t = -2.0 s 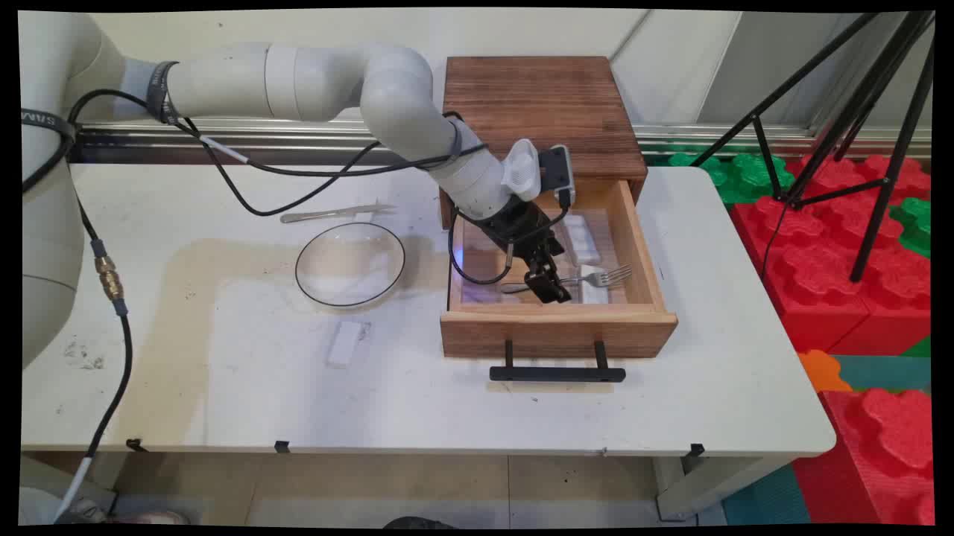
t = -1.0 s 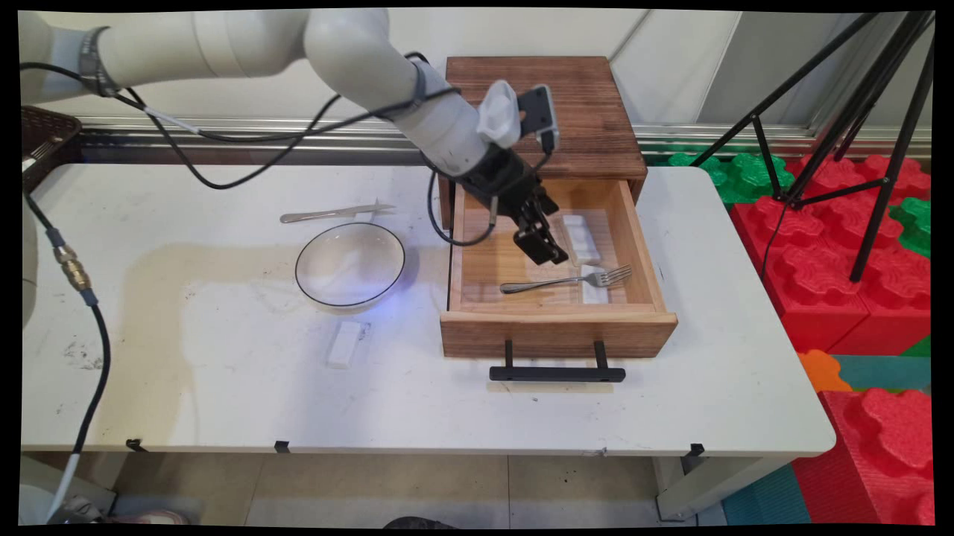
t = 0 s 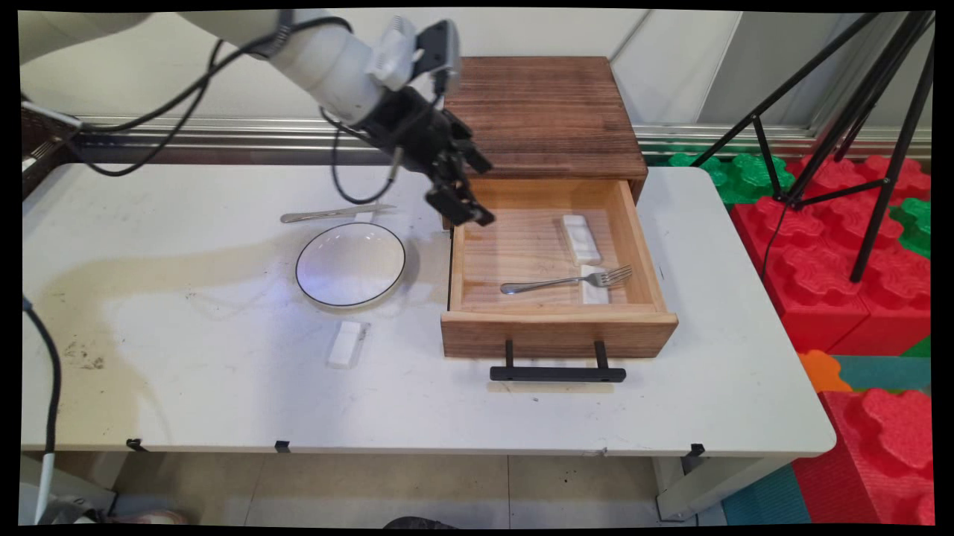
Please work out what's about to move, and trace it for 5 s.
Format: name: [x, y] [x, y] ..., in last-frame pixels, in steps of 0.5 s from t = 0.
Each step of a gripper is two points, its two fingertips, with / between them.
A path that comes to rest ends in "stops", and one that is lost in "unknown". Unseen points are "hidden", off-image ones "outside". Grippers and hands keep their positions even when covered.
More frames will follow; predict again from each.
black robot gripper: [492, 219]/[490, 167] [436, 214]/[439, 162] [384, 215]/[391, 165] [342, 217]/[352, 168] [325, 207]/[335, 160] [319, 204]/[328, 158] [313, 212]/[321, 169] [312, 221]/[319, 179] [318, 226]/[323, 185] [327, 228]/[330, 192] [334, 217]/[335, 206]

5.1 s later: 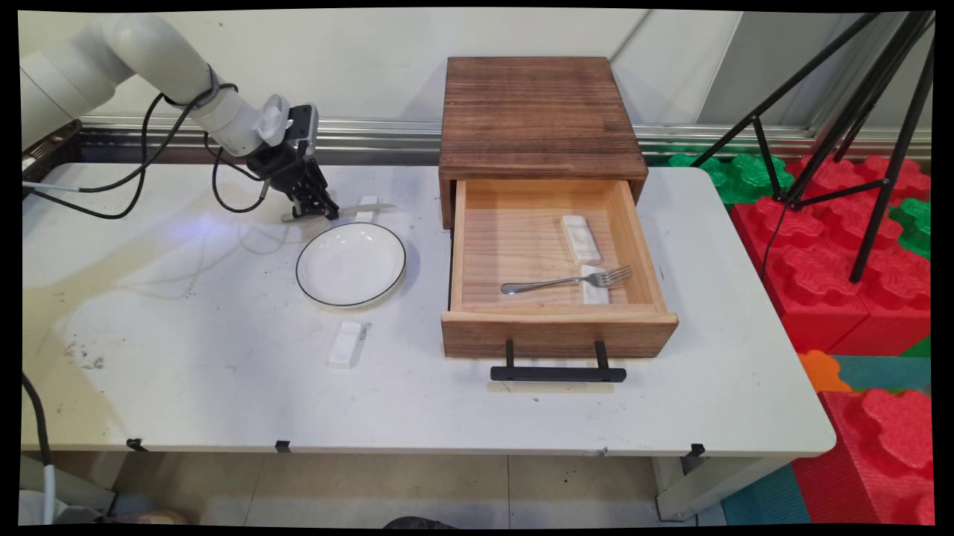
silver table knife: [338, 213] [336, 207] [331, 202] [330, 187] [339, 171] [363, 154] [411, 151] [473, 163] [516, 176] [541, 191] [556, 203]
black robot gripper: [335, 216]/[335, 208] [333, 211]/[333, 204] [328, 206]/[328, 199] [327, 191]/[328, 184] [335, 178]/[336, 169] [358, 161]/[358, 152] [406, 158]/[406, 149] [468, 172]/[467, 162] [510, 186]/[508, 176] [535, 200]/[534, 190] [552, 211]/[550, 201]

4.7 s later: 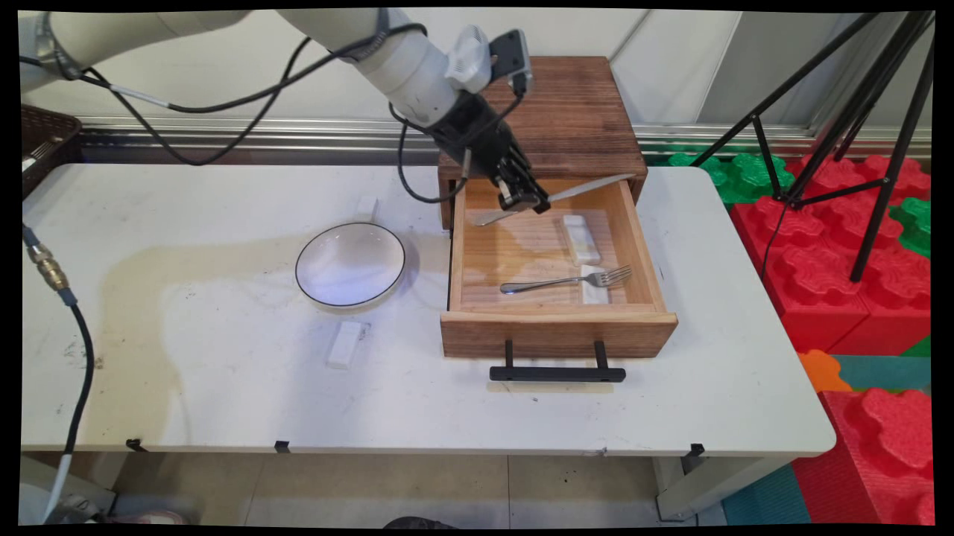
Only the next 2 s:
silver table knife: [553, 198] [559, 208] [558, 215] [555, 223] [552, 228]
black robot gripper: [547, 207]/[546, 197] [556, 214]/[554, 205] [556, 221]/[555, 212] [551, 229]/[550, 220] [549, 234]/[547, 225]

